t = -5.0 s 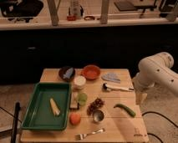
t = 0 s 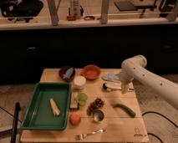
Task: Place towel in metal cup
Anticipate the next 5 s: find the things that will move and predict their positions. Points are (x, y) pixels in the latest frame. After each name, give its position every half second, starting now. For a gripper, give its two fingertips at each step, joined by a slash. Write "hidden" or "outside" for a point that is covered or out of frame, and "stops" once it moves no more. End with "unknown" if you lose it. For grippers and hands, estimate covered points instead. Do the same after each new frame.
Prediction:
robot's right gripper: (123, 93)/(116, 78) (121, 92)/(114, 76) (121, 90)/(113, 76) (120, 89)/(113, 75) (120, 89)/(113, 75) (120, 88)/(114, 74) (121, 88)/(114, 75) (121, 88)/(115, 74) (119, 86)/(113, 72) (117, 85)/(112, 71) (116, 85)/(111, 72)

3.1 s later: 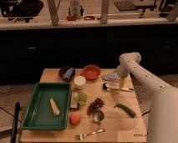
light blue towel: (111, 78) (111, 78) (111, 78) (111, 78) (111, 77) (112, 78) (112, 78) (113, 79) (113, 79) stops
robot's right gripper: (121, 89)/(115, 75) (120, 87)/(114, 74) (119, 85)/(113, 72) (117, 85)/(112, 71) (116, 85)/(111, 72) (116, 85)/(111, 76) (115, 82)/(113, 80) (116, 80)/(116, 80) (118, 78)/(118, 77) (119, 79)/(119, 78) (120, 80)/(120, 80)

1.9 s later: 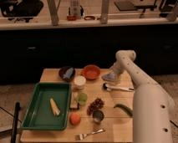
light blue towel: (111, 77) (112, 78) (112, 78) (113, 78) (113, 79) (114, 79) (114, 80) (115, 80) (116, 80) stops
robot's right gripper: (116, 85)/(111, 72) (116, 86)/(110, 74) (115, 83)/(113, 79) (115, 81)/(115, 80) (119, 78)/(118, 77) (119, 80)/(119, 79) (120, 80)/(120, 79) (120, 81)/(120, 80) (121, 82)/(120, 81) (121, 82)/(121, 81) (122, 83)/(121, 82)

